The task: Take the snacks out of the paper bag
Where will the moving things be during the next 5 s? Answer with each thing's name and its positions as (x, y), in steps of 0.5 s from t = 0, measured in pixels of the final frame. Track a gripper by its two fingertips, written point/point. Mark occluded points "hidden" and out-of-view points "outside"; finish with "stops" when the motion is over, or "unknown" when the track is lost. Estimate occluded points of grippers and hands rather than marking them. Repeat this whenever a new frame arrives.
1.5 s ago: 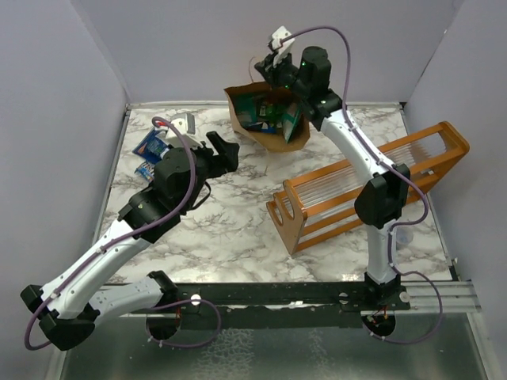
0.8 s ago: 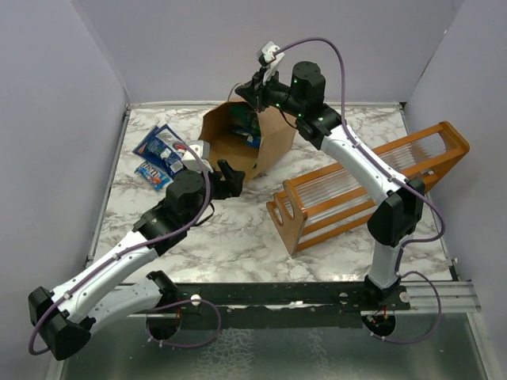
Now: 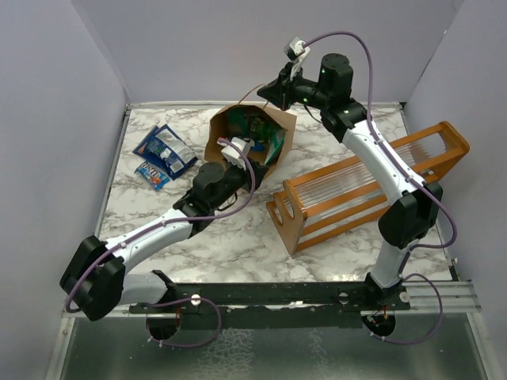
brown paper bag: (252, 139) (254, 145) (256, 150) (257, 149) (257, 148) (259, 139) (260, 136) (259, 146) stops
teal Fox's candy packet: (274, 146) (276, 146) (279, 147) (273, 152) (267, 156) (254, 158) (201, 139) hidden (151, 182) (155, 194) (156, 199)
green and yellow snack packet: (257, 127) (257, 128) (257, 129) (268, 136) (279, 143) (278, 148) stops
teal and silver snack packet: (238, 123) (237, 131) (237, 138) (237, 136) (237, 135) (250, 131) (243, 135) (242, 139) stops
light blue and white snack packet: (255, 146) hidden hidden hidden hidden hidden (252, 159) stops
dark blue chip bag: (165, 150) (165, 150) (165, 150) (165, 150) (165, 150) (165, 150) (165, 150) (165, 150) (166, 150) (169, 149) (173, 143)
small blue M&M's packet: (152, 175) (152, 175) (152, 175) (152, 175) (152, 175) (152, 175) hidden (152, 175) (155, 176) (158, 173) (162, 167)
robot's left gripper: (260, 162)/(267, 166) (269, 150)/(272, 151) (274, 155)/(279, 157) (278, 151)/(287, 156) (273, 151)/(274, 152) (256, 151)/(256, 151) (192, 130)/(192, 130) (160, 154)/(160, 154) (135, 171)/(135, 171) (137, 185)/(137, 185) (131, 186)/(146, 173)
robot's right gripper: (256, 93)/(257, 92) (257, 97)/(257, 97) (257, 96)/(257, 95) (257, 95)/(257, 94) (260, 94)/(260, 94) (261, 94)/(261, 94) (263, 101)/(263, 101) stops

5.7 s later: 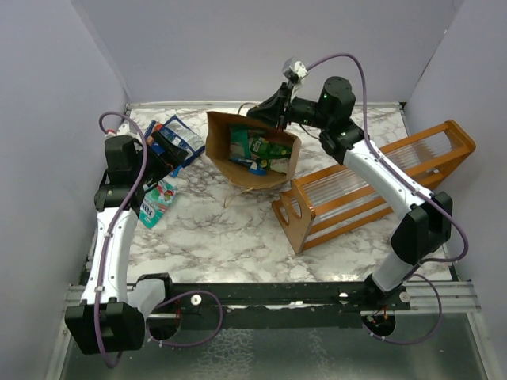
brown paper bag: (253, 150) (248, 162) (245, 169) (244, 169) (239, 173) (238, 174) (238, 175) (238, 175) (239, 172) (240, 165) (249, 152)
green and yellow snack packet: (270, 153) (263, 156) (258, 159) (256, 160) (254, 168) (257, 169) (258, 169) hidden hidden hidden (258, 155)
teal and silver snack packet: (241, 142) (239, 146) (238, 150) (238, 151) (234, 158) hidden hidden hidden hidden hidden (252, 161)
light blue and white snack packet: (250, 166) (250, 171) (249, 173) (246, 172) hidden (249, 191) (249, 191) hidden hidden hidden hidden
robot's left gripper: (167, 166)/(186, 152) (171, 163)/(189, 152) (214, 169)/(218, 167) (259, 182)/(259, 181) (247, 177)/(250, 175) (246, 173)/(251, 167) (248, 174)/(256, 166) (248, 180)/(261, 166) (249, 176)/(263, 160) (254, 167)/(257, 164) (251, 144)/(253, 142)
robot's right gripper: (246, 114)/(246, 113) (228, 136)/(228, 136) (230, 125)/(231, 125) (232, 123)/(233, 122) (234, 121)/(235, 121) (233, 130)/(233, 129) (233, 134)/(233, 133) (233, 135)/(233, 134) (233, 136)/(233, 135) (235, 132)/(236, 131) (244, 118)/(245, 117)

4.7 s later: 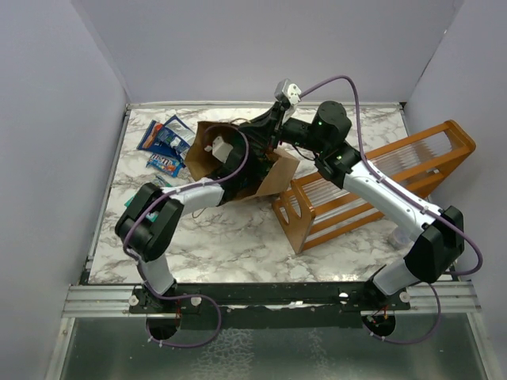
brown paper bag: (240, 161) (255, 146) (259, 142) (264, 132) (279, 122) (277, 133) (242, 150) (230, 152) (256, 129) (260, 133) (259, 144)
green and yellow snack packet: (261, 166) (255, 148) (253, 131) (204, 120) (181, 134) (172, 169) (170, 178) (169, 171) (173, 169) (173, 167) (172, 165)
teal and silver snack packet: hidden (252, 161) (257, 150) (259, 141) (269, 135) (272, 137) (251, 141) (238, 152) (257, 138) hidden hidden
light blue and white snack packet: hidden hidden hidden hidden (292, 146) (287, 156) hidden hidden hidden hidden hidden
robot's left gripper: (253, 162)/(256, 160) (246, 146)/(249, 143) (242, 120)/(245, 119) (203, 95)/(208, 94) (162, 125)/(168, 123) (158, 158)/(162, 156) (156, 167)/(160, 165) (149, 162)/(164, 149) (147, 157)/(166, 141) (155, 169)/(174, 154) (166, 162)/(184, 151)
robot's right gripper: (238, 126)/(239, 126) (251, 109)/(251, 109) (257, 95)/(257, 95) (271, 68)/(272, 67) (269, 53)/(269, 52) (252, 106)/(253, 106) (247, 88)/(247, 87) (244, 96)/(244, 95) (262, 57)/(262, 56) (254, 96)/(254, 95) (242, 113)/(242, 113)

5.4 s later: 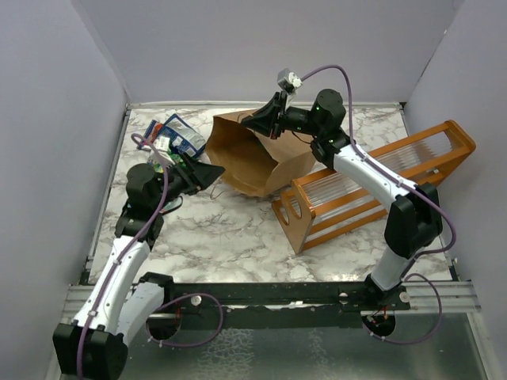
teal and silver snack packet: hidden (263, 147) (261, 147) hidden hidden hidden (265, 162) (261, 153) (245, 135) (186, 118) (136, 141)
robot's left gripper: (213, 171)/(223, 167) (248, 164)/(252, 162) (264, 157)/(267, 155) (268, 156)/(278, 147) (265, 148)/(278, 135) (260, 144)/(273, 131) (262, 141)/(264, 140) (256, 137)/(256, 137) (246, 128)/(246, 128) (205, 116)/(205, 116) (151, 146)/(151, 146)
robot's right gripper: (241, 122)/(241, 121) (246, 122)/(246, 121) (246, 120)/(247, 120) (246, 118)/(246, 117) (246, 120)/(246, 120) (246, 120)/(246, 120) (248, 120)/(248, 119) (251, 116)/(251, 115) (254, 115)/(254, 114) (260, 115)/(261, 115) (261, 113)/(261, 113)

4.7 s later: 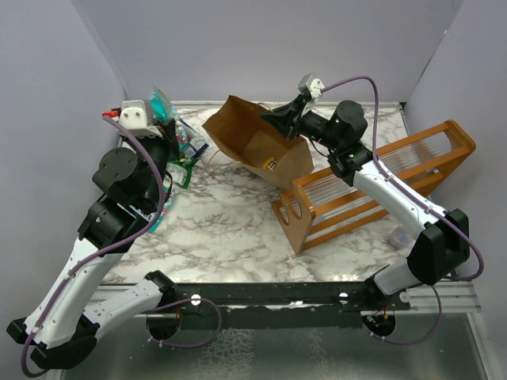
brown paper bag: (261, 143) (261, 143) (261, 144) (258, 140) (257, 118) (251, 138) (252, 160) stops
teal and silver snack packet: (162, 112) (123, 155) (140, 180) hidden hidden hidden (132, 182) stops
light blue and white snack packet: hidden hidden hidden (265, 171) (269, 147) (269, 149) hidden hidden hidden hidden hidden
yellow M&M's packet: (270, 165) (270, 165) (270, 165) (268, 165) (271, 137) hidden hidden hidden hidden hidden hidden
robot's left gripper: (175, 119)/(175, 119) (142, 149)/(142, 149) (152, 161)/(155, 160) (151, 161)/(172, 152) (155, 157)/(176, 148) (170, 168)/(190, 160) (200, 185)/(211, 177) (237, 194)/(242, 191) (257, 184)/(260, 180) (264, 173)/(266, 170) (271, 170)/(276, 164)
robot's right gripper: (261, 114)/(261, 113) (261, 113)/(261, 113) (261, 112)/(261, 111) (269, 79)/(269, 79) (268, 55)/(269, 54) (243, 137)/(243, 136) (241, 142)/(241, 142) (245, 138)/(245, 137) (246, 132)/(246, 132) stops

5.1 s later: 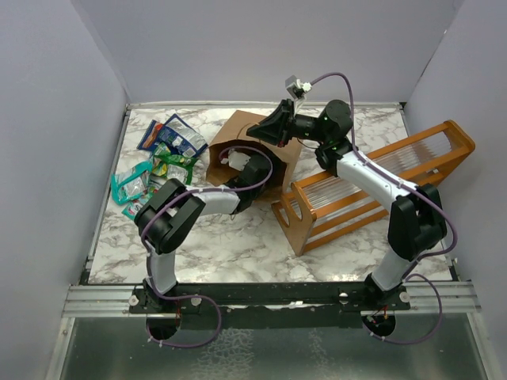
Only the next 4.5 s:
brown paper bag: (253, 158) (255, 160) (257, 161) (252, 161) (248, 156) (248, 151) (249, 147) (256, 155) stops
light blue and white snack packet: hidden hidden hidden hidden (268, 152) (259, 152) (246, 151) (169, 134) (165, 142) hidden
robot's left gripper: (273, 166)/(277, 159) (269, 165)/(275, 153) (273, 159)/(277, 149) (269, 157)/(270, 155) (263, 153)/(265, 151) (258, 157)/(260, 155) (245, 152)/(247, 152) (166, 139)/(170, 138) (146, 147)/(148, 146) (162, 167)/(165, 166)
robot's right gripper: (246, 132)/(246, 131) (247, 130)/(247, 129) (247, 128)/(247, 127) (247, 128)/(247, 127) (248, 126)/(248, 125) (250, 117)/(251, 116) (254, 115)/(254, 115) (259, 112)/(260, 112) stops

